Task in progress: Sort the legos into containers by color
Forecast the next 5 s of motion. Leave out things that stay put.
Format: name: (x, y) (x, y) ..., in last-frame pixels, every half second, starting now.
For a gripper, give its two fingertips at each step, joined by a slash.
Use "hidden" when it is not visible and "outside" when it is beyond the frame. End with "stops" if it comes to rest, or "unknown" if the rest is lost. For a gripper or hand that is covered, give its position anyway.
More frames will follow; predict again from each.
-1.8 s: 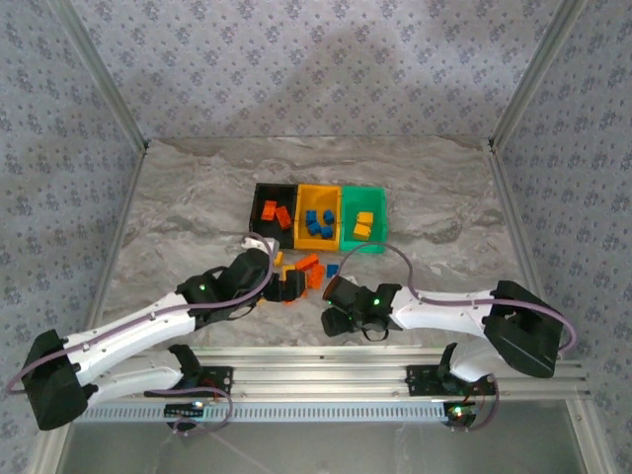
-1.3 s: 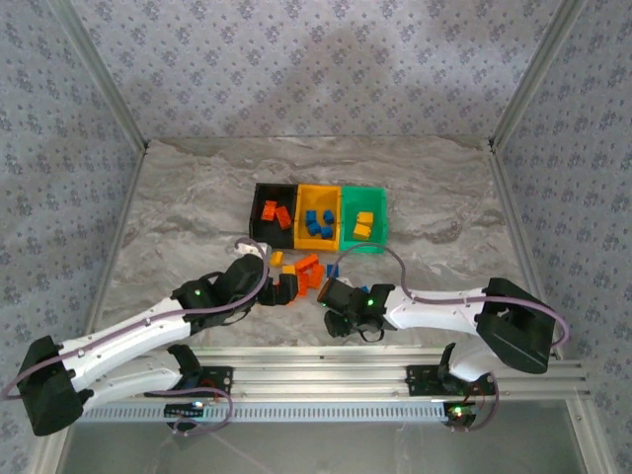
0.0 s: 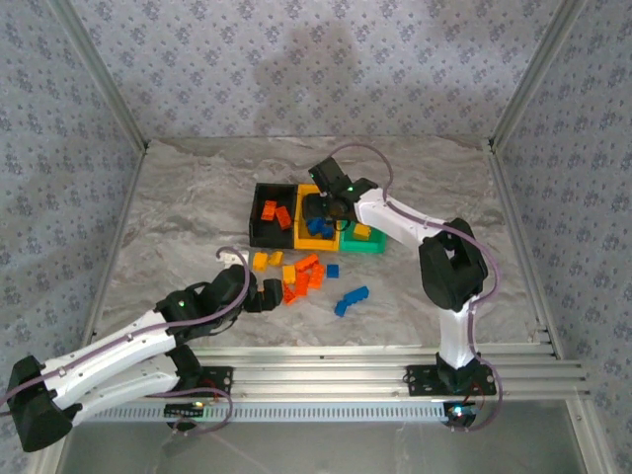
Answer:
robot's left gripper: (241, 286)/(276, 285) (239, 292)/(274, 290) (235, 296)/(267, 294) (239, 296)/(263, 294) (247, 293)/(266, 292) (287, 259)/(306, 261) (351, 208)/(369, 211) (356, 199)/(382, 203) (331, 200)/(367, 207) (275, 274)/(308, 279) (255, 285)/(287, 285)
robot's right gripper: (310, 210)/(332, 210) (314, 211)/(338, 211) (321, 221)/(345, 221) (324, 222)/(348, 222) (328, 228)/(353, 228) (360, 241)/(385, 244) (380, 251)/(405, 257) (383, 253)/(409, 260) (380, 256)/(405, 263) (360, 275)/(385, 279) (356, 288)/(378, 299)

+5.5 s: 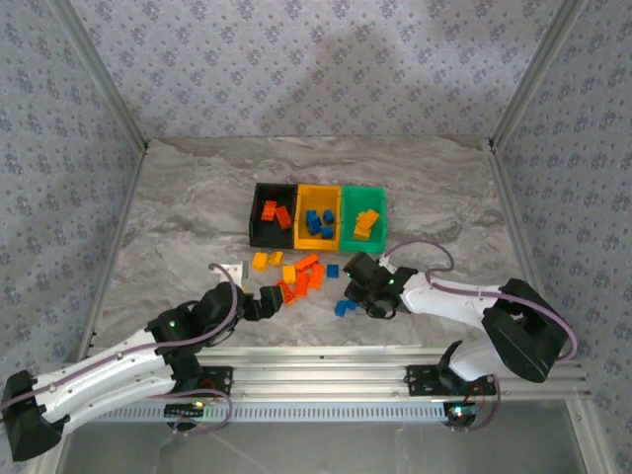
long blue brick: (355, 301) (365, 283) (353, 253) (325, 225) stops
orange brick: (284, 291) (284, 291) (284, 291) (284, 291) (283, 295) (280, 304) (271, 310) (264, 308) (265, 296) hidden (273, 228)
robot's left gripper: (246, 289)/(277, 288) (246, 288)/(277, 288) (244, 287)/(276, 287) (244, 287)/(277, 287) (250, 283)/(284, 285) (262, 287)/(291, 289) (255, 296)/(281, 297) (257, 303)/(274, 303) (263, 282)/(273, 282) (268, 209)/(278, 208) (264, 201)/(288, 199)
robot's right gripper: (353, 292)/(367, 301) (374, 296)/(380, 300) (337, 228)/(344, 229) (321, 212)/(331, 210) (319, 205)/(344, 204) (337, 230)/(362, 230) (343, 228)/(368, 229) (347, 230)/(372, 232) (351, 231)/(376, 233) (354, 236)/(379, 240) (355, 245)/(380, 248)

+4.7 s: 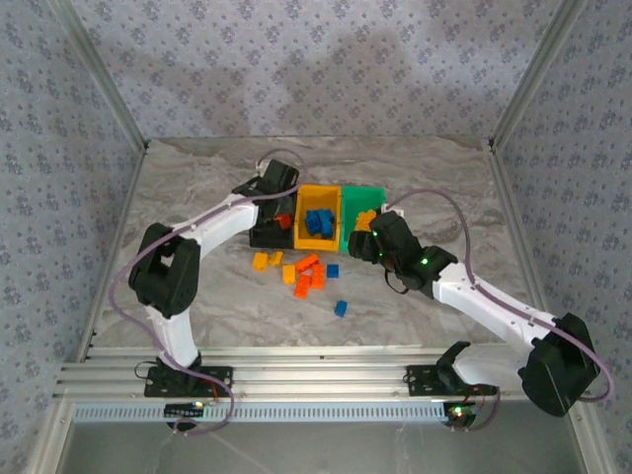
small blue brick: (341, 308) (341, 308) hidden hidden hidden hidden hidden (317, 205) (317, 205) (317, 205) hidden
robot's left gripper: (269, 201)/(280, 200) (266, 200)/(296, 197) (263, 265)/(297, 266) (248, 285)/(281, 282) (243, 283)/(276, 280) (241, 287)/(274, 283) (240, 289)/(274, 285) (262, 277)/(289, 278) (274, 271)/(296, 275) (280, 276)/(290, 278) (330, 245)/(340, 248)
robot's right gripper: (356, 239)/(381, 242) (351, 254)/(377, 256) (329, 300)/(354, 298) (340, 309)/(353, 307) (339, 292)/(347, 291) (320, 219)/(328, 219) (312, 198)/(333, 200) (320, 214)/(343, 214) (337, 223)/(361, 224) (344, 223)/(368, 225) (377, 253)/(401, 258)

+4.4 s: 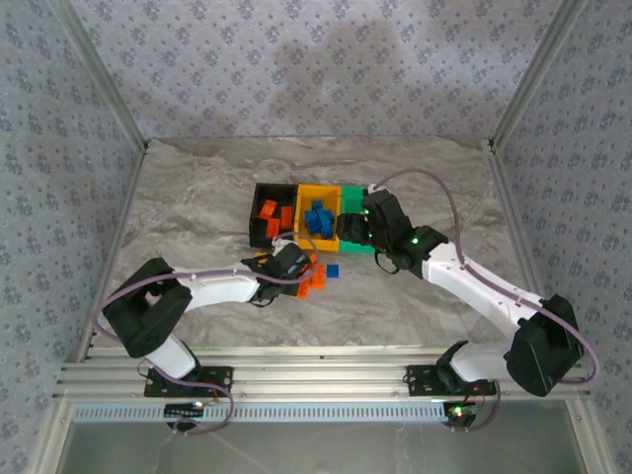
robot's left gripper: (280, 275)/(290, 277) (316, 256)/(326, 259) (360, 213)/(370, 215) (350, 209)/(378, 215) (289, 238)/(322, 241) (250, 275)/(283, 273) (244, 279)/(278, 276) (242, 280)/(275, 276) (238, 280)/(272, 277) (236, 284)/(270, 280) (230, 280)/(265, 276)
robot's right gripper: (343, 222)/(367, 224) (369, 247)/(393, 252) (386, 262)/(410, 269) (378, 260)/(402, 267) (347, 273)/(369, 275) (329, 265)/(348, 265) (344, 270)/(360, 272) (342, 272)/(357, 273) (331, 248)/(340, 248) (316, 210)/(327, 210) (309, 201)/(331, 202)

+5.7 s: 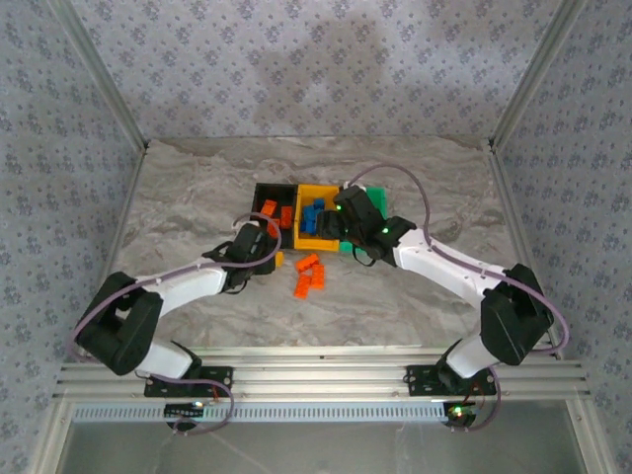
yellow brick: hidden hidden hidden (361, 215) hidden hidden (352, 205) stops
orange brick: (318, 276) (318, 276) (318, 276) (318, 276) (318, 276) (318, 276) (318, 276) (318, 276) hidden hidden (278, 221)
robot's left gripper: (243, 257)/(267, 256) (254, 259)/(265, 259) (292, 252)/(303, 253) (361, 227)/(371, 229) (358, 217)/(383, 222) (343, 218)/(377, 226) (248, 260)/(283, 260) (222, 277)/(257, 271) (220, 278)/(255, 272) (219, 282)/(254, 276) (219, 284)/(254, 280)
robot's right gripper: (324, 221)/(347, 222) (329, 216)/(352, 218) (363, 235)/(386, 241) (405, 240)/(427, 251) (409, 242)/(430, 254) (387, 247)/(410, 255) (324, 271)/(348, 271) (313, 273)/(335, 272) (333, 275)/(343, 275) (287, 222)/(297, 221) (262, 210)/(280, 208)

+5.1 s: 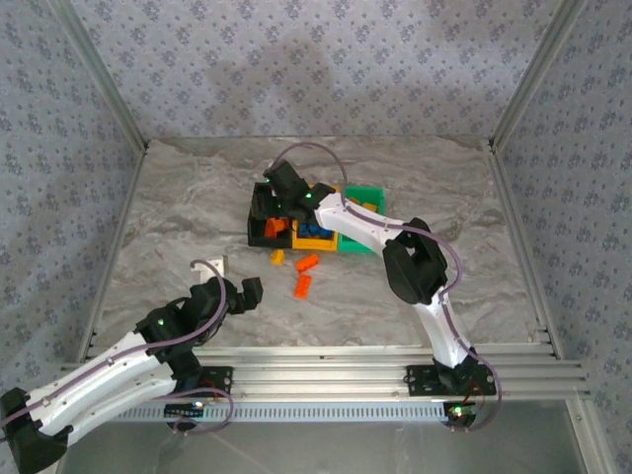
orange brick: (302, 286) (302, 286) hidden hidden hidden hidden hidden (281, 205) stops
orange brick: (307, 263) (307, 263) (307, 263) hidden hidden (307, 263) (307, 263) (307, 263) (310, 263) (313, 263) (302, 245)
robot's left gripper: (219, 284)/(254, 280) (255, 281)/(287, 285) (292, 283)/(312, 290) (302, 286)/(311, 289) (275, 252)/(284, 252) (270, 204)/(281, 203) (276, 210)/(303, 209) (292, 267)/(318, 275) (291, 263)/(316, 271) (301, 268)/(313, 273) (307, 267)/(315, 270)
robot's right gripper: (259, 208)/(280, 205) (296, 215)/(320, 213) (345, 235)/(369, 238) (354, 233)/(378, 236) (358, 235)/(382, 240) (359, 238)/(383, 243) (361, 237)/(385, 243) (363, 240)/(387, 246) (366, 238)/(389, 244) stops

